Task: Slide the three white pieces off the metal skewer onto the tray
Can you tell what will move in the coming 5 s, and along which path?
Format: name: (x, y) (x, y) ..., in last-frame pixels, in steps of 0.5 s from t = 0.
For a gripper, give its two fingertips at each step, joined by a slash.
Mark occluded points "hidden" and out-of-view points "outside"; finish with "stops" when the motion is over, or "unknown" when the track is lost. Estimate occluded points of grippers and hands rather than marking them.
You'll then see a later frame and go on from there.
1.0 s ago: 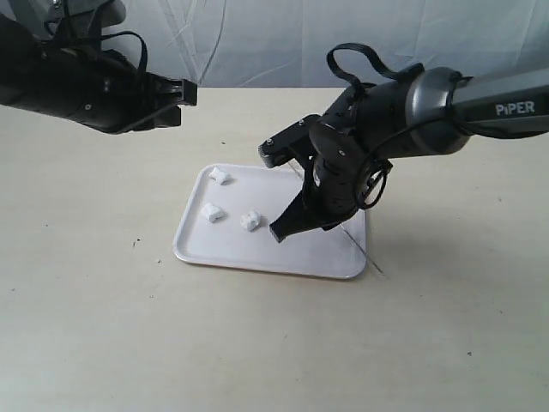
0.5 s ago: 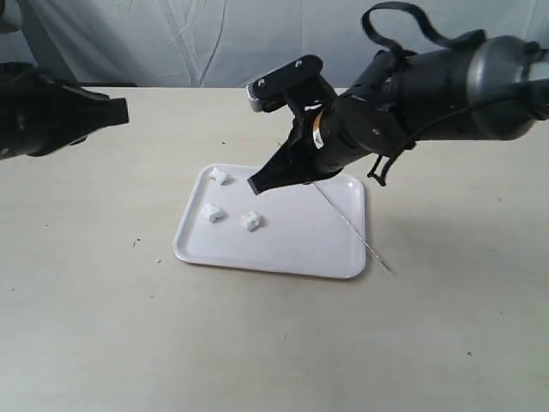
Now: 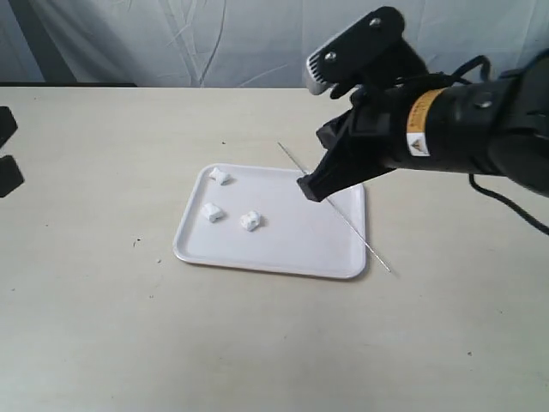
robot's left gripper: (9, 115)/(17, 115) outside outside outside outside outside outside outside outside stops
robot's right gripper: (318, 139)/(322, 136) (492, 56)/(498, 52) outside outside outside outside outside outside outside stops

